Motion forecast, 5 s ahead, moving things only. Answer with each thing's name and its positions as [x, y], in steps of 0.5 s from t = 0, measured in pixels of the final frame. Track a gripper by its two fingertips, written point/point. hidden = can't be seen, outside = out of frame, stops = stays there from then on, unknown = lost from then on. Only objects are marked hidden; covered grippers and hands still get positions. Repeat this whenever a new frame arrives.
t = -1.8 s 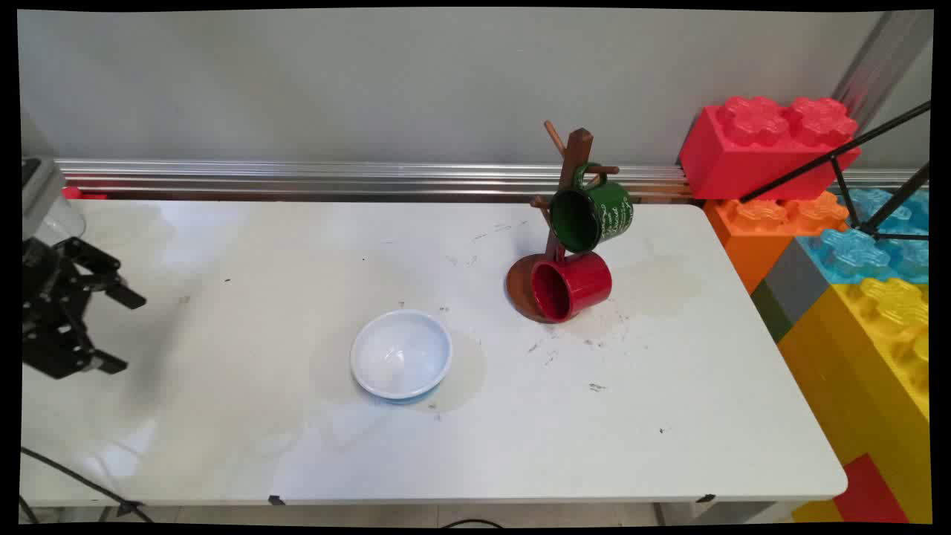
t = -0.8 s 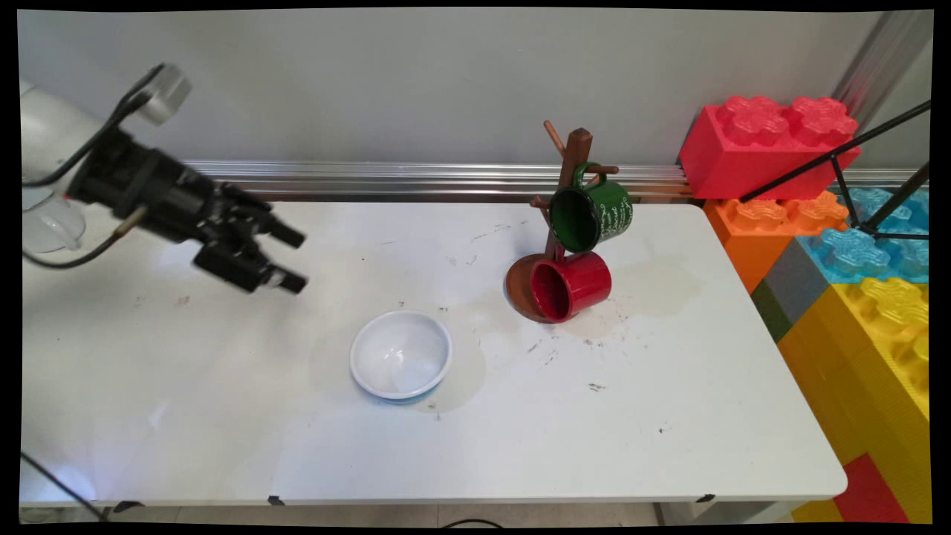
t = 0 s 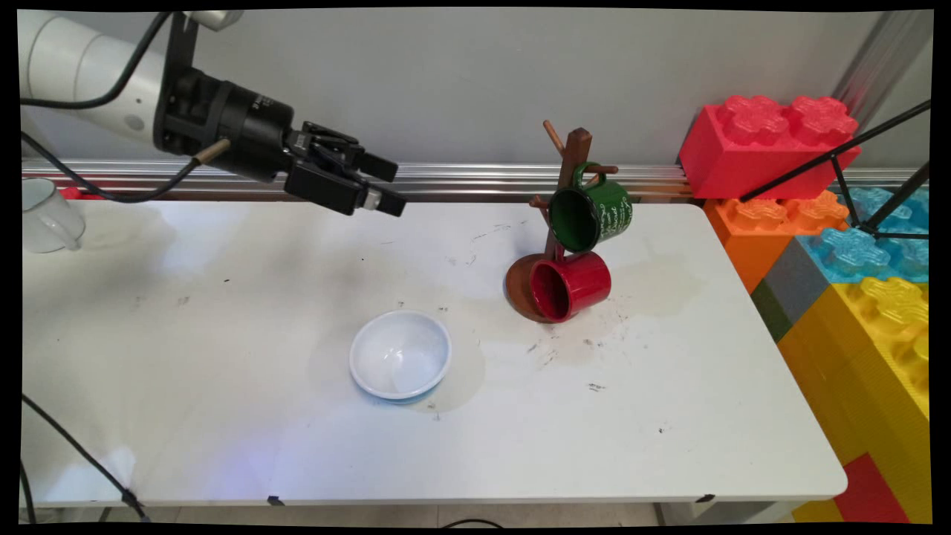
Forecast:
black robot gripper: [403, 207]/[395, 172] [454, 208]/[440, 184] [507, 210]/[485, 196] [562, 215]/[537, 204] [593, 218]/[564, 207] [614, 221]/[583, 210] [623, 224]/[591, 213] [628, 224]/[597, 213] [632, 221]/[601, 210] [636, 218]/[605, 207] [640, 214]/[609, 204]

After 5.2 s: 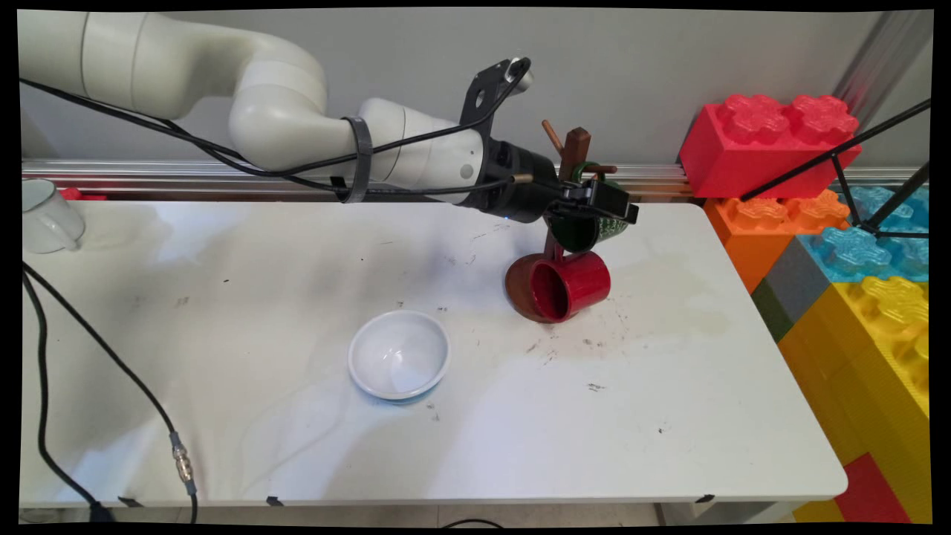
green mug with white lettering: [590, 213] [608, 205] [611, 205] [629, 198] [652, 208] [654, 224] [632, 235] [594, 248] [545, 254] [504, 242] [462, 223]
black robot gripper: [636, 214]/[611, 205] [620, 215]/[612, 210] [621, 215]/[614, 210] [639, 210]/[632, 204] [664, 220]/[655, 214] [664, 237]/[655, 230] [639, 251]/[632, 243] [594, 269]/[589, 260] [534, 276]/[532, 265] [484, 263]/[485, 252] [436, 241]/[439, 232]

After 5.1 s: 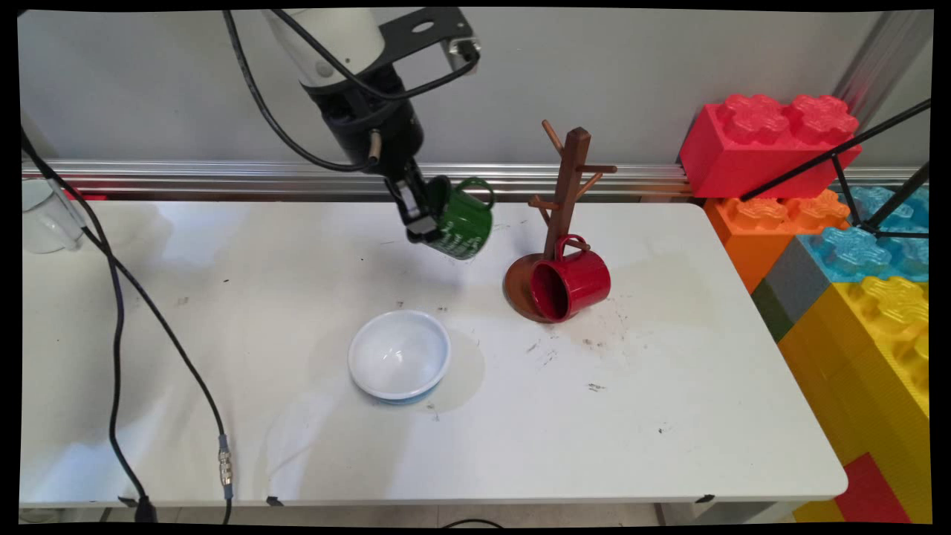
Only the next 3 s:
green mug with white lettering: [456, 220] [405, 239] [372, 231] [369, 226] [384, 231] [399, 239] [411, 250]
black robot gripper: [429, 238]/[432, 229] [387, 228]/[390, 219] [358, 221]/[361, 212] [356, 216]/[359, 207] [372, 221]/[375, 213] [388, 231]/[391, 222] [397, 243]/[400, 234]

